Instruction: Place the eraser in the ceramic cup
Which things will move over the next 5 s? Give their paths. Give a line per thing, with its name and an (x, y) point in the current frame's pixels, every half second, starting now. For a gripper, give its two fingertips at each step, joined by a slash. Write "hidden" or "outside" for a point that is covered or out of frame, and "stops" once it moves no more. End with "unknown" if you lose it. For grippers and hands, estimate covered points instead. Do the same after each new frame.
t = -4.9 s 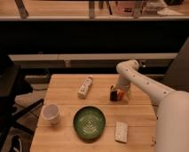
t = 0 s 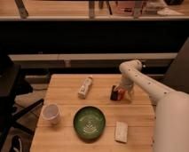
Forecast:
black eraser: (115, 93) (115, 93) (115, 93) (117, 93) (116, 93) (115, 93) (114, 93) (113, 93) (112, 93) (112, 93) (111, 93)
robot's right gripper: (131, 98)/(114, 91) (131, 99)/(114, 91) (131, 99)/(115, 91) (127, 92)/(111, 85) (123, 89)/(106, 83) (119, 92)/(103, 87) (118, 94)/(102, 90) (118, 94)/(102, 89) (118, 94)/(102, 90) (114, 95)/(97, 91) (115, 95)/(104, 92)

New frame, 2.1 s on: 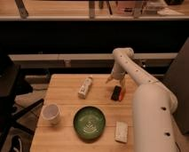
black eraser: (116, 93) (115, 93) (114, 93) (113, 93) (112, 93) (111, 93) (110, 93) (109, 93) (105, 93) (102, 93) (99, 93)
robot's right gripper: (122, 89)/(105, 83) (119, 92)/(102, 87) (118, 94)/(102, 90) (118, 94)/(102, 89) (118, 94)/(101, 90) (114, 95)/(98, 91) (114, 95)/(104, 93) (110, 91)/(109, 91) (108, 90)/(107, 89) (105, 89)/(104, 89) (102, 89)/(100, 89)

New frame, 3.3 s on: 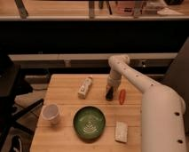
black eraser: (110, 93) (107, 93) (104, 93) (100, 93) (97, 93) (94, 93) (91, 93) (88, 93) (85, 93) (81, 93) (78, 93)
robot's right gripper: (110, 93)/(108, 93) (108, 90)/(107, 90) (107, 89)/(106, 89) (104, 89)/(103, 89) (99, 89)/(98, 89) (94, 90)/(93, 89) (88, 90)/(87, 90) (81, 91)/(80, 91) (79, 92)/(77, 92) (78, 93)/(76, 93) (77, 94)/(75, 94)

